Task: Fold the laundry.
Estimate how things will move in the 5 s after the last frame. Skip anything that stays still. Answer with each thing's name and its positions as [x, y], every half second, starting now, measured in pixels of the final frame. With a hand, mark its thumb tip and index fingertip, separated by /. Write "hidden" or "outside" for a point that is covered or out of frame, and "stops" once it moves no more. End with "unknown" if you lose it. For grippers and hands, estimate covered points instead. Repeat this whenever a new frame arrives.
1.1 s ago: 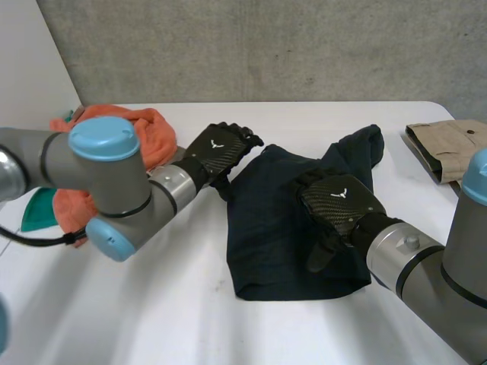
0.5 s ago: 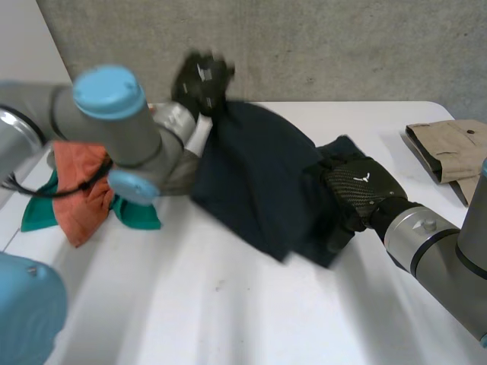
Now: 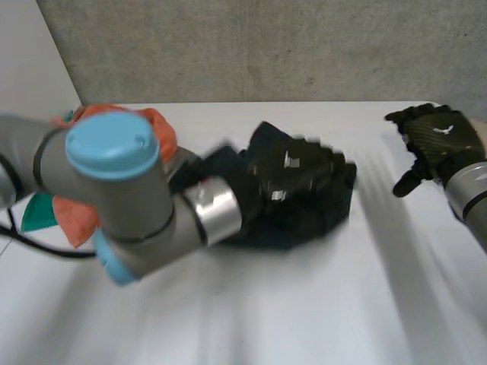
dark navy shorts: [266, 192] [265, 243] [262, 243] [269, 213] [265, 203] [259, 168] [272, 155] [265, 188] [259, 214] [262, 218] [280, 247]
left black-gloved robot hand: [327, 196]/[350, 171] [213, 266]/[238, 213] [237, 316]/[252, 285] [232, 214]/[247, 177] [222, 182]/[236, 149] [199, 138]/[212, 114] outside outside [194, 303]/[211, 252] [196, 294]/[211, 266] [193, 328]/[215, 294]
right black-gloved robot hand: [397, 192]/[387, 117] [380, 243]/[342, 186] [352, 238]/[323, 213] [372, 229]/[344, 181] [356, 251]/[331, 207] [385, 163]/[371, 144] outside outside [376, 280]/[341, 236] [371, 258]/[351, 233] [408, 266]/[384, 242]

